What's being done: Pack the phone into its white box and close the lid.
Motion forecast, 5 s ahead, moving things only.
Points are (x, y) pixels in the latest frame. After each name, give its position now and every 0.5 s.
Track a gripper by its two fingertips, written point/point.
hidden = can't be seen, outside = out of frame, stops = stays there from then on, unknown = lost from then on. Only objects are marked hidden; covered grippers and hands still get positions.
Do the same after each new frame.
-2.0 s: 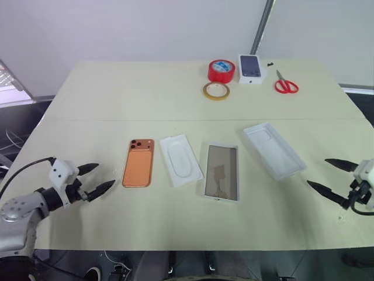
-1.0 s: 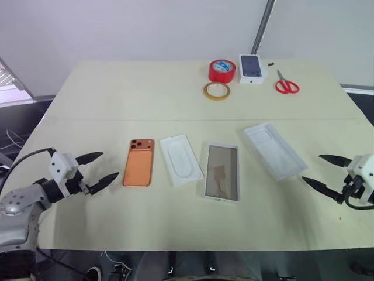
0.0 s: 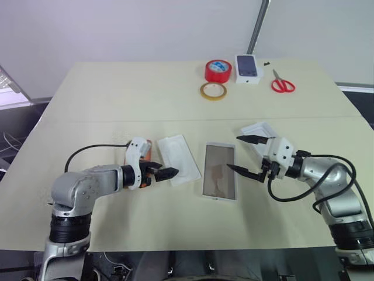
white insert tray: (181, 160) (182, 160) (184, 161) (186, 159) (187, 145) (201, 145) (203, 151) (204, 155) (205, 159) (207, 163) (208, 166)
white box base with brown interior: (222, 172) (222, 172) (222, 172) (221, 168) (211, 161) (211, 160) (204, 158) (202, 159) (204, 162) (206, 164) (208, 167)
left gripper: (163, 166)/(179, 171) (169, 168)/(175, 165) (172, 166)/(176, 163) (174, 162)/(177, 160) (175, 148)/(177, 147) (188, 149)/(191, 147) (201, 153)/(203, 151) (188, 149)/(192, 149) (166, 143)/(175, 144) (145, 136)/(158, 140) (138, 144)/(148, 146)
right gripper: (236, 138)/(226, 164) (235, 137)/(225, 163) (224, 158)/(219, 189) (217, 183)/(216, 194) (205, 183)/(204, 187) (227, 176)/(225, 197) (237, 161)/(231, 185) (227, 157)/(221, 175) (213, 167)/(210, 177) (199, 177)/(199, 179) (187, 176)/(187, 178)

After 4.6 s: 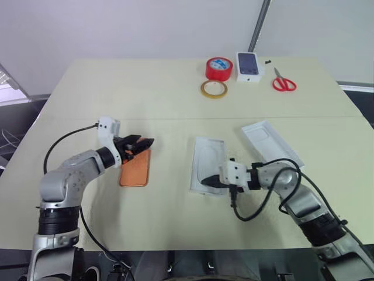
orange phone: (138, 163) (138, 163) (137, 163) (138, 162) (140, 161) (139, 160) (141, 158) (144, 154) (148, 151) (152, 144) (164, 133)
white insert tray: (209, 165) (208, 166) (208, 166) (208, 167) (208, 167) (208, 167) (208, 167) (208, 167) (208, 167) (202, 162) (182, 151)
white box base with brown interior: (209, 167) (208, 167) (208, 168) (208, 168) (208, 168) (208, 168) (208, 168) (208, 168) (208, 168) (202, 163) (182, 152)
left gripper: (142, 136)/(154, 139) (137, 146)/(147, 147) (132, 156)/(139, 155) (130, 163)/(135, 160) (136, 163)/(141, 160) (141, 165)/(144, 163) (143, 163)/(146, 161) (146, 160)/(149, 158) (151, 157)/(154, 156) (154, 151)/(157, 149) (166, 140)/(169, 138)
right gripper: (200, 181)/(200, 183) (183, 175)/(184, 177) (166, 168)/(167, 171) (152, 163)/(153, 166) (151, 164)/(152, 166) (150, 164)/(151, 166) (164, 165)/(165, 175) (183, 169)/(183, 186) (205, 186)/(206, 200) (201, 187)/(200, 190) (181, 170)/(180, 177)

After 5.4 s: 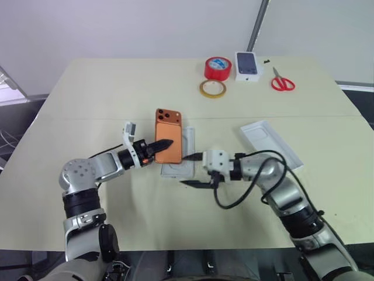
orange phone: (168, 136) (177, 147) (182, 149) (186, 150) (200, 152) (218, 156) (226, 158) stops
white insert tray: (178, 152) (178, 152) (181, 152) (186, 152) (200, 153) (219, 156) (227, 159) stops
white box base with brown interior: (178, 153) (178, 153) (181, 153) (186, 153) (200, 154) (219, 157) (227, 160) stops
white box lid with phone picture: (274, 151) (274, 151) (274, 151) (274, 151) (274, 151) (274, 151) (274, 151) (274, 151) (274, 151) (272, 150) (266, 149)
left gripper: (171, 143)/(174, 141) (170, 148)/(176, 145) (169, 149)/(174, 147) (171, 151)/(174, 151) (183, 154)/(184, 156) (199, 155)/(201, 157) (203, 155)/(205, 156) (176, 139)/(187, 157) (167, 142)/(175, 166) (169, 145)/(178, 171) (169, 144)/(178, 170)
right gripper: (182, 158)/(179, 181) (197, 150)/(193, 171) (201, 149)/(197, 165) (204, 150)/(202, 158) (216, 152)/(215, 154) (236, 152)/(234, 156) (244, 152)/(242, 157) (267, 134)/(250, 153) (266, 155)/(251, 171) (268, 157)/(253, 166) (260, 162)/(257, 162)

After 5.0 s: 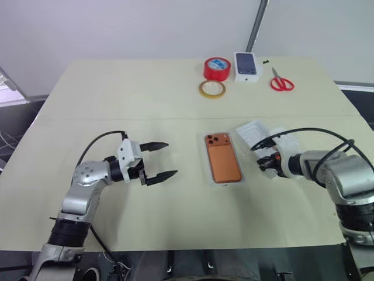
white box lid with phone picture: (266, 149) (221, 114) (198, 154) (195, 152) (207, 152) (221, 155) (222, 157) (226, 157) (231, 158) stops
left gripper: (169, 144)/(178, 170) (170, 140)/(179, 165) (169, 135)/(181, 157) (175, 152)/(178, 159) (200, 156)/(201, 158) (220, 153)/(222, 155) (212, 151)/(214, 152) (212, 154)/(214, 155) (212, 157)/(214, 159) (210, 157)/(212, 158) (224, 148)/(226, 150)
right gripper: (260, 162)/(257, 162) (219, 129)/(216, 126) (201, 169)/(198, 167) (196, 160)/(193, 159) (210, 154)/(207, 152) (240, 152)/(237, 150) (253, 150)/(251, 150) (250, 149)/(248, 149) (247, 147)/(246, 149) (245, 149)/(244, 151) (231, 162)/(230, 163)

